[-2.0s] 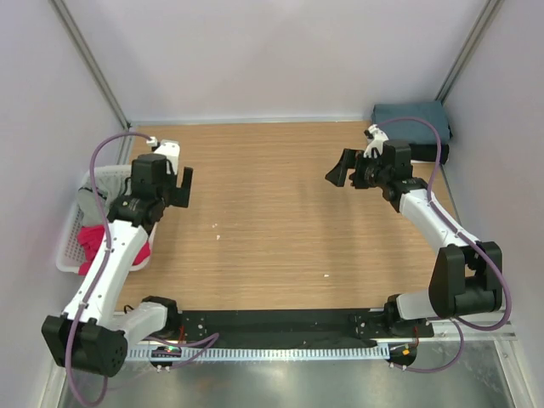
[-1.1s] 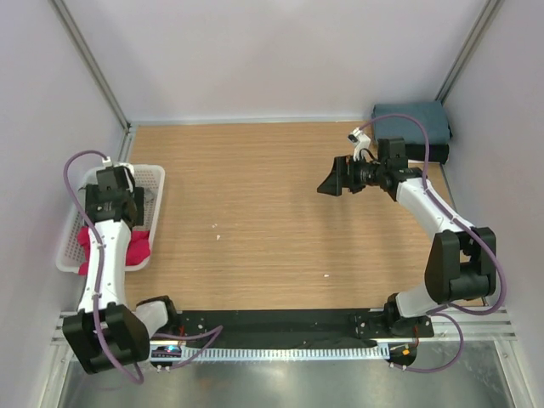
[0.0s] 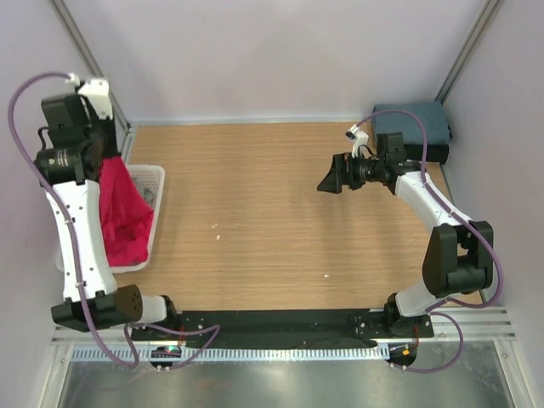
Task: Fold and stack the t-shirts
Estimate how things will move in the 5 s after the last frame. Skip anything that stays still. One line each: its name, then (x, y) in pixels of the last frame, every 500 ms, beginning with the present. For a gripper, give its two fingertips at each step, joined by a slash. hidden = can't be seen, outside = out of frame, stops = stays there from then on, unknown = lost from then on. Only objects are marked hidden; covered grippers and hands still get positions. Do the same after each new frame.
red t-shirt: (119, 216) (198, 190) (202, 210) (202, 214) (202, 214) (203, 213) (216, 207) (254, 224) (262, 229) stops
robot's left gripper: (113, 140)/(113, 140) (238, 135)/(238, 135) (273, 165)/(291, 180) (212, 195)/(232, 212) (206, 220)/(223, 240) (224, 229)/(227, 231) (271, 217)/(271, 218) (307, 231)/(307, 231) (259, 212)/(273, 236) (206, 210)/(226, 226) (203, 205)/(224, 220)
robot's right gripper: (319, 187)/(335, 182) (323, 183)/(342, 177) (327, 182)/(348, 177) (303, 188)/(318, 189) (297, 179)/(310, 178) (299, 175)/(311, 172) (310, 170)/(323, 168) (320, 168)/(333, 167) (314, 186)/(328, 183) (302, 205)/(313, 200) (303, 210)/(314, 205)

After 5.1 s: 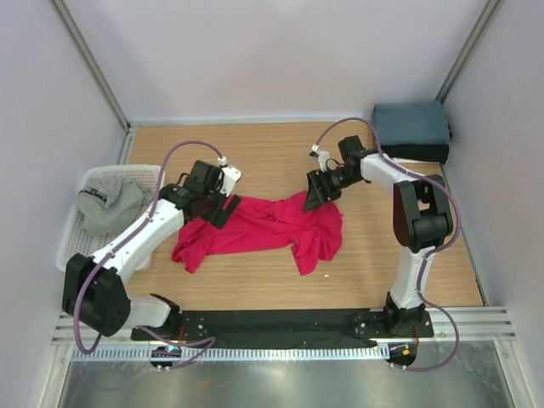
red t-shirt: (262, 229) (262, 229) (262, 229) (262, 229) (263, 228) (263, 228) (263, 228) (265, 225) (278, 212) (286, 213) (286, 216)
robot's left gripper: (202, 205)/(223, 220) (200, 204)/(221, 217) (193, 204)/(215, 214) (193, 204)/(215, 214) (190, 204)/(212, 213) (184, 207)/(201, 214) (194, 213)/(210, 218) (203, 221)/(204, 221) (194, 169)/(194, 169) (204, 176)/(204, 176) (193, 170)/(209, 174)
robot's right gripper: (304, 210)/(314, 205) (305, 211)/(311, 208) (304, 215)/(309, 213) (306, 211)/(306, 211) (311, 195)/(311, 195) (315, 194)/(315, 194) (317, 196)/(317, 196) (321, 194)/(321, 194) (347, 167)/(347, 167) (346, 166)/(346, 166) (340, 169)/(340, 169)

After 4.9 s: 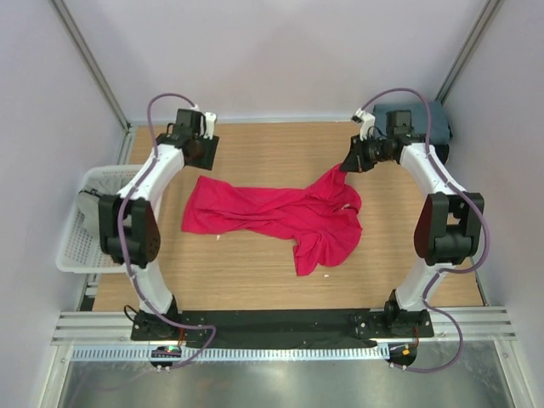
red t-shirt: (286, 216) (286, 216) (286, 216) (286, 216) (286, 216) (286, 216) (287, 213) (292, 187) (298, 163) (377, 184) (421, 183)
robot's left gripper: (197, 162)/(211, 166) (201, 208)/(210, 210) (195, 208)/(208, 210) (195, 209)/(205, 210) (196, 206)/(206, 207) (201, 206)/(203, 206) (199, 197)/(200, 197) (172, 133)/(172, 133) (138, 102)/(138, 102) (132, 100)/(132, 100) (182, 143)/(191, 145)
robot's right gripper: (340, 169)/(340, 169) (339, 171)/(339, 171) (339, 173)/(339, 173) (338, 174)/(338, 174) (338, 175)/(338, 175) (338, 175)/(338, 175) (347, 170)/(347, 170) (381, 108)/(381, 108) (440, 87)/(440, 87) (485, 61)/(485, 61) (444, 88)/(444, 88)

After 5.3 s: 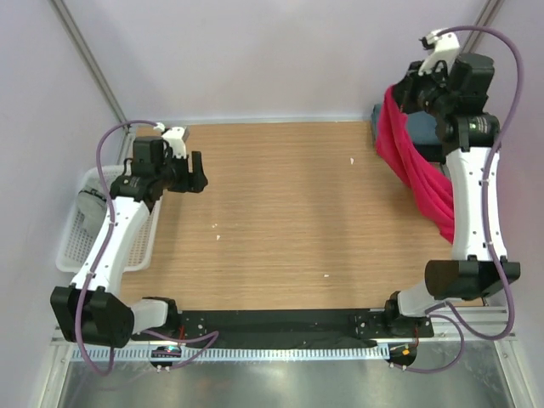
red t-shirt: (421, 170) (332, 126) (285, 195) (303, 210) stops
robot's left gripper: (185, 178)/(207, 180) (165, 168)/(191, 168) (182, 176)/(202, 180) (232, 210)/(246, 223) (274, 241)/(281, 255) (283, 262)/(288, 276) (299, 259)/(303, 270) (317, 253)/(321, 262) (306, 257)/(310, 266) (306, 251)/(310, 259) (306, 247)/(309, 254)
robot's right gripper: (391, 89)/(391, 89) (375, 47)/(375, 47) (351, 88)/(351, 88) (363, 122)/(363, 122) (363, 142)/(363, 142) (368, 146)/(368, 146) (369, 149)/(369, 149) (372, 150)/(372, 150) stops

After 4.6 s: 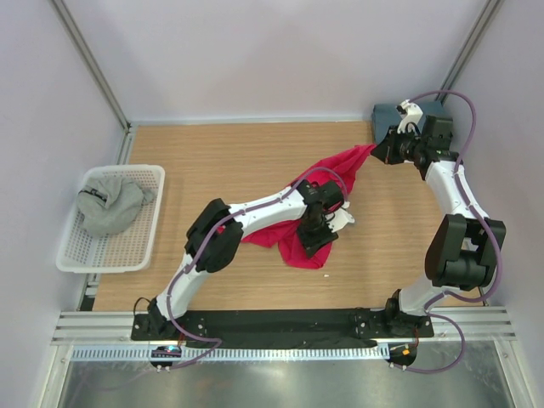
red t-shirt: (303, 212) (303, 212) (303, 212) (303, 212) (303, 212) (303, 212) (302, 211) (302, 187) (289, 162) (291, 152) (309, 154)
robot's left gripper: (307, 250)/(311, 257) (305, 244)/(309, 251) (304, 243)/(308, 251) (303, 249)/(307, 257) (305, 252)/(309, 260) (306, 256)/(309, 260) (306, 251)/(306, 251) (254, 173)/(254, 173) (193, 122)/(193, 123) (159, 102)/(159, 103) (154, 93)/(154, 93)
robot's right gripper: (373, 152)/(373, 152) (373, 152)/(373, 152) (374, 152)/(374, 152) (374, 153)/(374, 153) (374, 154)/(374, 154) (374, 154)/(374, 154) (374, 154)/(374, 154) (390, 115)/(390, 115) (421, 74)/(421, 74) (440, 71)/(440, 71) (459, 58)/(459, 58)

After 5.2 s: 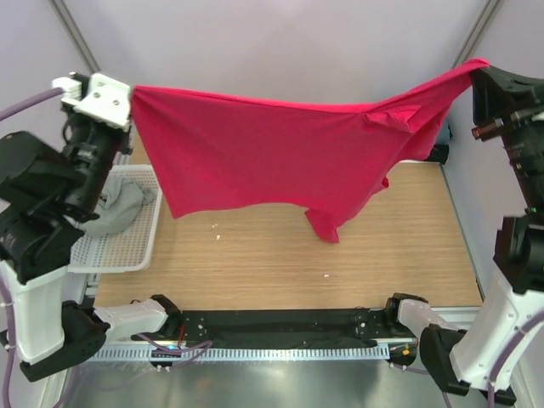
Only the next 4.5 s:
red t-shirt: (293, 149) (306, 195) (317, 239) (318, 250) stops
robot's left gripper: (127, 87)/(128, 87) (139, 96)/(139, 96) (216, 178)/(216, 178) (220, 197)/(220, 197) (225, 198)/(225, 198) stops
robot's right gripper: (478, 60)/(478, 60) (482, 57)/(482, 57) (400, 131)/(400, 131) (374, 181)/(374, 181) (330, 189)/(334, 189) (339, 183)/(348, 174) (321, 202)/(325, 194) (314, 196)/(319, 189) (315, 198)/(319, 193) (318, 201)/(322, 196)

